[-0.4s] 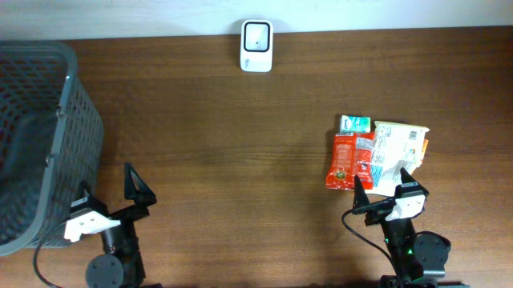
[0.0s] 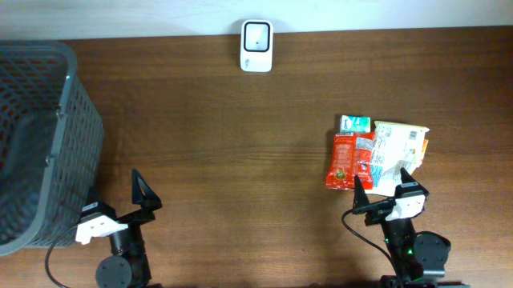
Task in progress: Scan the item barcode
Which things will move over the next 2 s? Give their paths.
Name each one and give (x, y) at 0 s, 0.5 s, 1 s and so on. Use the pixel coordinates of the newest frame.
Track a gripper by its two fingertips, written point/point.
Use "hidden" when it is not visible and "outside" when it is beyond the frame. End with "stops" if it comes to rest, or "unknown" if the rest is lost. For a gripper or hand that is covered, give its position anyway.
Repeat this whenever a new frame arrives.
left gripper: (90, 186)/(134, 169) (111, 193)/(151, 174) stops

